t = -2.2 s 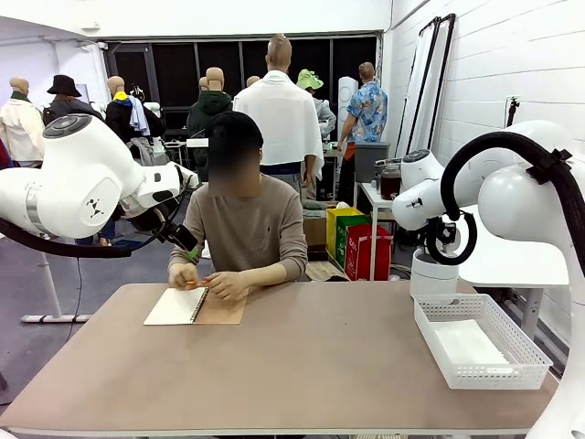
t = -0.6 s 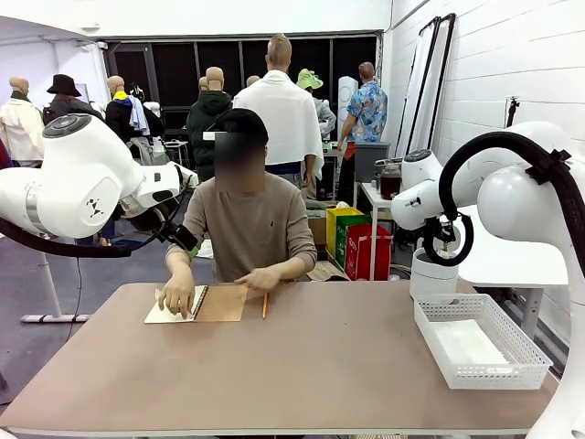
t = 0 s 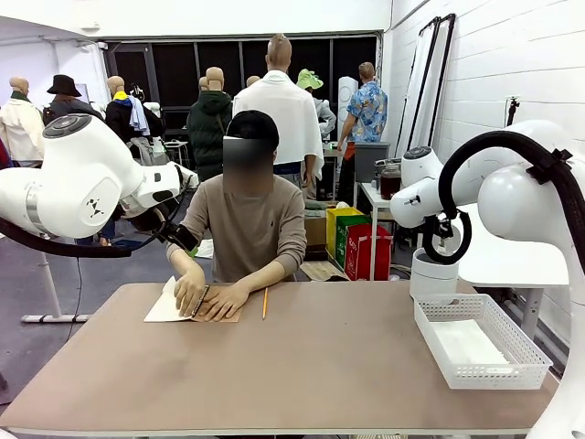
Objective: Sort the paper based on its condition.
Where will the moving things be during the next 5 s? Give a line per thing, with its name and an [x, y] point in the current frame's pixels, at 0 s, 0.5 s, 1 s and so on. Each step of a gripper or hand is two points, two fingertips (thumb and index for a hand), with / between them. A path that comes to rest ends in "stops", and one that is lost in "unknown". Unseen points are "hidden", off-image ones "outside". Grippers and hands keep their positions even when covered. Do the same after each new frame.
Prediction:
white sheet of notebook paper: [175, 300] [184, 285] [191, 277] [183, 279] [193, 275] [204, 267] [216, 257] [226, 247] [249, 253] [248, 254] [244, 252]
hand on the left: [198, 303]/[188, 315] [211, 292]/[201, 300] [219, 276]/[213, 283] [198, 287]/[184, 299] [205, 285]/[195, 296] [220, 273]/[214, 283] [223, 260]/[222, 272] [226, 259]/[228, 275] [245, 255]/[238, 270] [240, 259]/[244, 274] [236, 258]/[244, 268]
hand on the right: [205, 297]/[197, 314] [207, 298]/[199, 315] [207, 298]/[199, 315] [207, 298]/[199, 315] [207, 298]/[199, 315] [207, 298]/[199, 315] [219, 278]/[207, 295] [236, 261]/[225, 273] [252, 257]/[245, 267] [254, 252]/[252, 258] [249, 247]/[250, 253]
robot's right gripper: [441, 244]/[412, 244] [438, 244]/[409, 244] [435, 258]/[406, 258] [430, 257]/[401, 256] [423, 254]/[394, 251] [406, 246]/[377, 246] [386, 245]/[358, 250] [380, 245]/[356, 253] [376, 234]/[353, 242] [371, 230]/[349, 238] [371, 230]/[349, 237]

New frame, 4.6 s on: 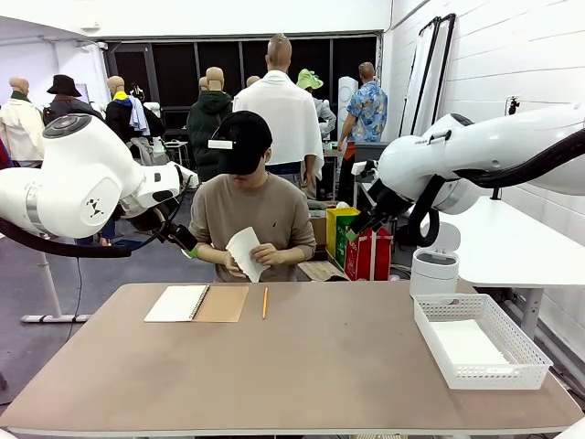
white sheet of notebook paper: [247, 253] [243, 252] [239, 250] [236, 250] [232, 249] hidden hidden hidden hidden hidden hidden
hand on the left: [238, 261]/[245, 275] [235, 257]/[244, 267] [234, 252]/[243, 261] [232, 245]/[243, 260] [231, 238]/[243, 259] [228, 237]/[240, 254] [225, 235]/[237, 249] [219, 236]/[224, 256] [211, 236]/[211, 252] [205, 241]/[201, 248] [212, 249]/[213, 258]
hand on the right: [253, 251]/[252, 256] [248, 247]/[249, 252] [243, 242]/[244, 249] [236, 238]/[235, 246] [230, 233]/[227, 244] [227, 234]/[220, 243] [223, 234]/[213, 243] [214, 229]/[211, 242] [219, 236]/[219, 247] [235, 253]/[231, 266] [258, 269]/[252, 277]

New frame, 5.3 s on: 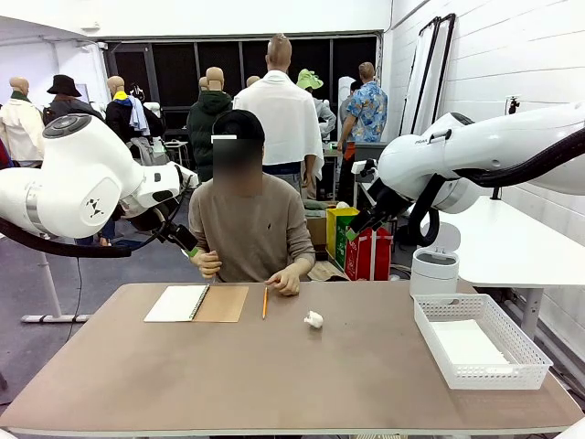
white sheet of notebook paper: [314, 319] [325, 317] [335, 320] stops
orange pencil: [265, 303] [265, 303] [263, 302] [257, 301] [247, 301] [234, 302] [227, 302] stops
hand on the left: [216, 253]/[220, 263] [232, 252]/[235, 261] [231, 253]/[233, 263] [217, 266]/[215, 274] [204, 284]/[199, 289] [203, 288]/[200, 293] [202, 291]/[200, 296] [201, 294]/[201, 301] [198, 294]/[199, 301] stops
hand on the right: [272, 278]/[265, 284] [270, 280]/[262, 287] [268, 282]/[260, 289] [262, 283]/[255, 291] [250, 284]/[247, 292] [241, 284]/[238, 292] [236, 284]/[232, 292] stops
robot's right gripper: [371, 230]/[349, 237] [371, 230]/[349, 237] [364, 237]/[343, 247] [349, 259]/[328, 271] [348, 269]/[327, 282] [348, 267]/[328, 281] [347, 287]/[327, 299] [344, 299]/[323, 311] [344, 308]/[324, 318] stops

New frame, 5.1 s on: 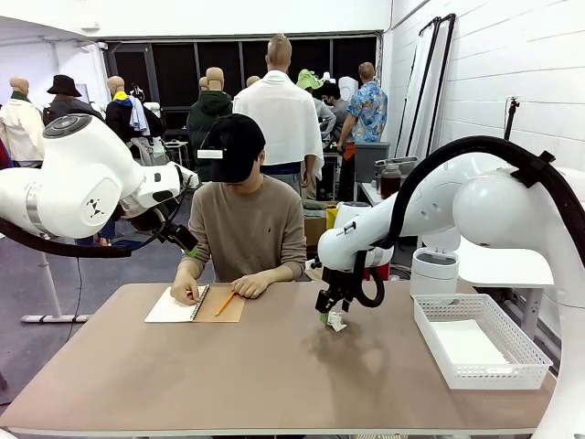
white sheet of notebook paper: [335, 321] [338, 321] [337, 321] [340, 315] [382, 262] [400, 250] [412, 251] [424, 252] [435, 253] [434, 257] hidden
orange pencil: [226, 302] [226, 302] [232, 302] [244, 304] [252, 305] stops
hand on the right: [235, 284]/[232, 292] [235, 284]/[232, 292] [212, 279]/[216, 285] [207, 282]/[211, 285] [254, 296]/[261, 298] [250, 297]/[256, 298] [235, 293]/[241, 294] [220, 288]/[225, 290] [206, 284]/[210, 285] [207, 290]/[206, 297] [203, 301]/[192, 317]
robot's right gripper: [344, 312]/[323, 321] [343, 318]/[329, 324] [337, 320]/[333, 322] [345, 304]/[342, 305] [392, 254]/[388, 255] [401, 249]/[397, 250] [406, 244]/[401, 245] [427, 244]/[423, 244] [439, 249]/[435, 249] [439, 249]/[435, 249] [445, 249]/[429, 249]

